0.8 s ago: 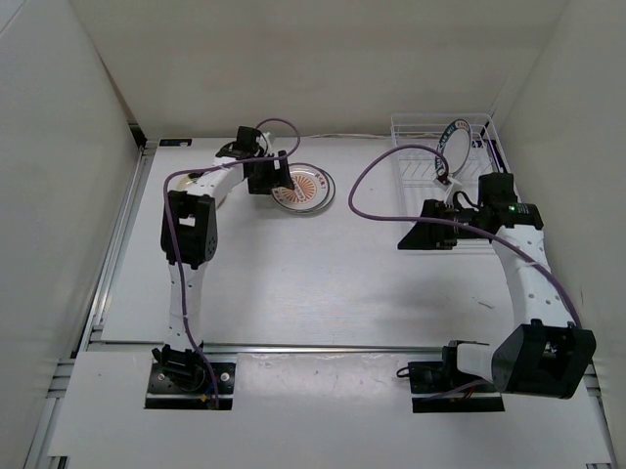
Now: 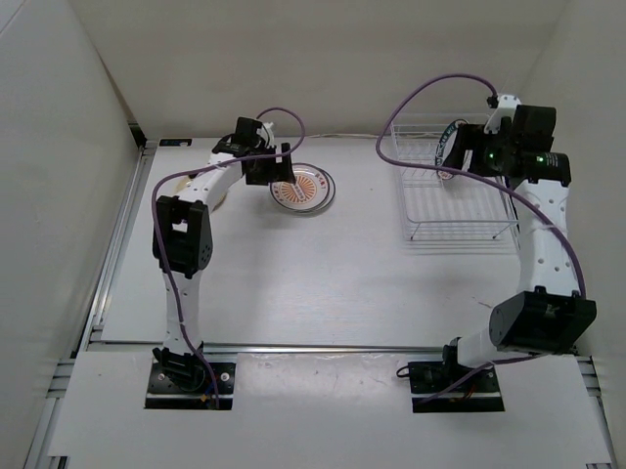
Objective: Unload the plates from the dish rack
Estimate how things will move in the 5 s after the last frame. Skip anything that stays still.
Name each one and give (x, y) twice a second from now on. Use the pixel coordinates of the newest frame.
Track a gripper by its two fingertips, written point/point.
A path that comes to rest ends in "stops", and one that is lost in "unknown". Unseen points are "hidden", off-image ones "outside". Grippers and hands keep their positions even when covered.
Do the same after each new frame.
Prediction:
white plate with green lettered rim: (453, 149) (453, 149) (453, 149) (453, 149) (466, 137) (452, 130) (355, 188) (321, 223) (314, 227) (310, 226) (308, 223)
robot's left gripper: (270, 183)/(295, 181) (264, 166)/(290, 170) (243, 179)/(269, 186) (246, 180)/(263, 181) (253, 187)/(267, 185) (255, 196)/(268, 190) (270, 202)/(279, 195) (275, 206)/(282, 200) (275, 206)/(283, 200) (279, 211)/(283, 204) (286, 215)/(287, 214)
robot's right gripper: (446, 163)/(477, 164) (466, 146)/(494, 146) (471, 138)/(490, 137) (470, 147)/(474, 146) (476, 140)/(476, 140) (496, 103)/(496, 103) (371, 184)/(371, 184) (336, 213)/(336, 213) (333, 215)/(333, 215) (326, 213)/(326, 213) (325, 208)/(327, 209)

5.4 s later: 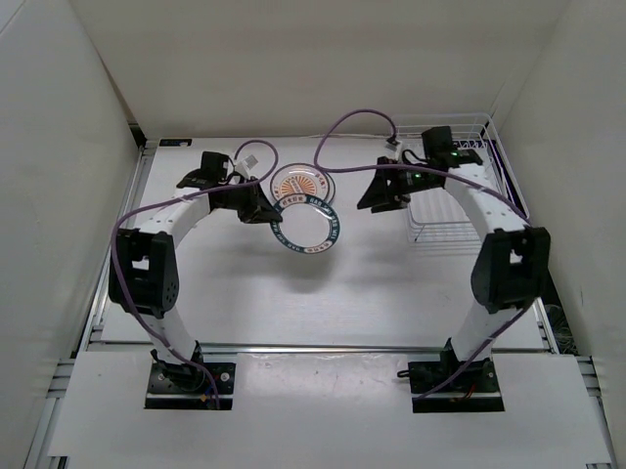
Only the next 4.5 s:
white plate with green lettered rim: (304, 224) (308, 188) (298, 178) (299, 186) (299, 188) (306, 188) stops
robot's left gripper: (281, 219)/(282, 218) (288, 189)/(289, 188) (277, 179)/(277, 179) (275, 184)/(280, 178) (274, 190)/(285, 180) (275, 193)/(290, 184) (256, 173)/(275, 168) (194, 176)/(226, 174) (149, 248)/(181, 237) (143, 247)/(178, 238)
robot's right gripper: (356, 206)/(369, 210) (390, 230)/(407, 224) (399, 247)/(417, 245) (398, 251)/(416, 249) (397, 253)/(416, 251) (399, 255)/(418, 255) (399, 258)/(419, 256) (449, 236)/(485, 241) (450, 254)/(488, 258) (446, 261)/(482, 266)

